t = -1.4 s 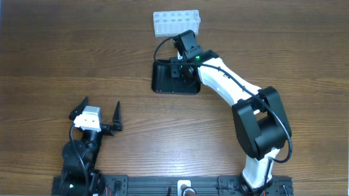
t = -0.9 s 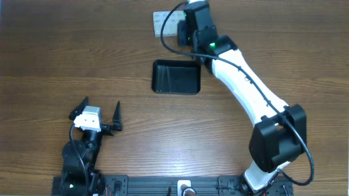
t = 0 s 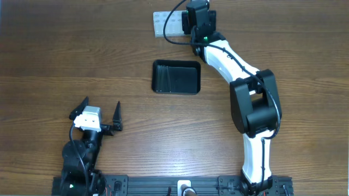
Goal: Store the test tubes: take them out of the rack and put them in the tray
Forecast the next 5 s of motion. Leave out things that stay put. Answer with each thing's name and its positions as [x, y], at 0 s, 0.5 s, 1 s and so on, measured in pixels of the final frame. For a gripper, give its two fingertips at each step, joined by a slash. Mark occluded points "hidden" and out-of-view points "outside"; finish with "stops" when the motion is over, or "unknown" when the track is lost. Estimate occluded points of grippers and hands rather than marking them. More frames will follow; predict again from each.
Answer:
right gripper: [190, 22]/[205, 22] [191, 21]/[203, 21] [192, 20]/[202, 20] [194, 20]/[200, 20] [194, 20]/[199, 20] [193, 14]/[198, 14] [191, 15]/[195, 15] [186, 38]/[191, 38] [181, 60]/[186, 60] [179, 74]/[184, 74] [182, 77]/[188, 77]

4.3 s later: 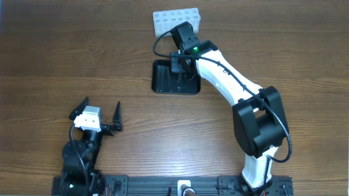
right gripper: [178, 73]/[183, 73] [181, 76]/[186, 76] [180, 77]/[189, 77] [188, 60]/[205, 61] [215, 54]/[247, 56] [248, 73]/[289, 76] [247, 94]/[283, 98] [249, 97]/[284, 100] stops

